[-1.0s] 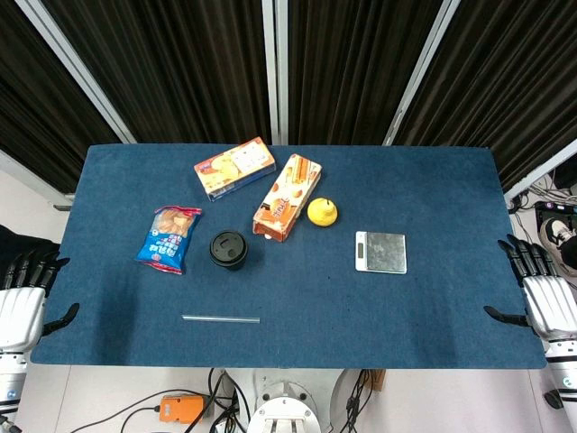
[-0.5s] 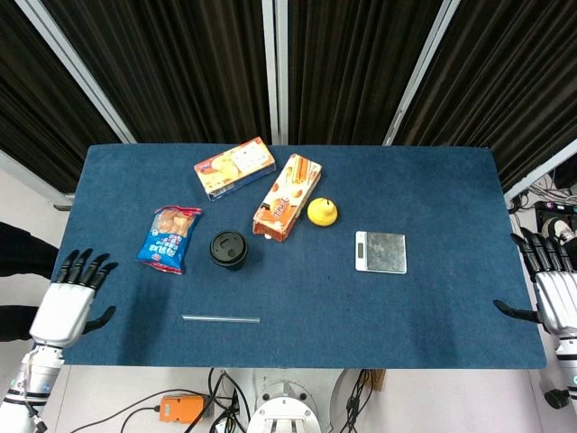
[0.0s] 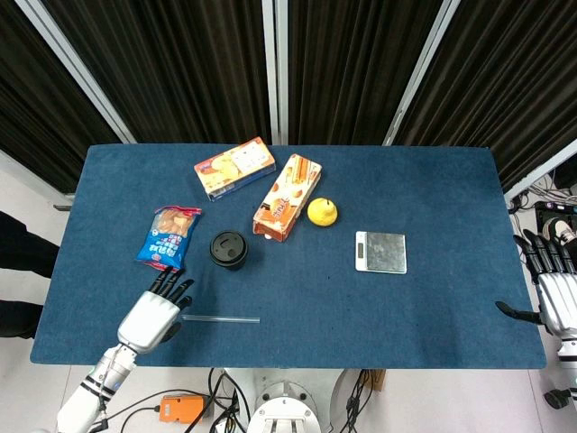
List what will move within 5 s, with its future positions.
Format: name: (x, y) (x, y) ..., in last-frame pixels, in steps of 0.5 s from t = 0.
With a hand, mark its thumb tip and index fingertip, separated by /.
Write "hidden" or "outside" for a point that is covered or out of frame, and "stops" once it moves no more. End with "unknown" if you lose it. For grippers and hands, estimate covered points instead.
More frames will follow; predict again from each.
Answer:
clear plastic straw: (221, 318) (221, 318) (221, 318) (221, 318) (197, 299) (185, 242) (219, 220) (223, 226) (224, 229) (226, 236) (227, 253)
left robot hand: (179, 325)/(193, 281) (216, 321)/(229, 287) (231, 320)/(242, 285) (231, 320)/(240, 288) (208, 302)/(213, 266) (189, 242)/(188, 226) (218, 219)/(217, 192) (223, 226)/(221, 198) (224, 227)/(222, 200) (222, 237)/(225, 208) (213, 238)/(215, 207)
right robot hand: (496, 302)/(514, 236) (495, 302)/(512, 236) (495, 302)/(512, 236) (494, 304)/(511, 238) (482, 314)/(491, 249) (475, 319)/(480, 254) (477, 318)/(482, 254) (476, 318)/(482, 253) (477, 318)/(483, 253) (479, 318)/(486, 254) (482, 318)/(491, 253)

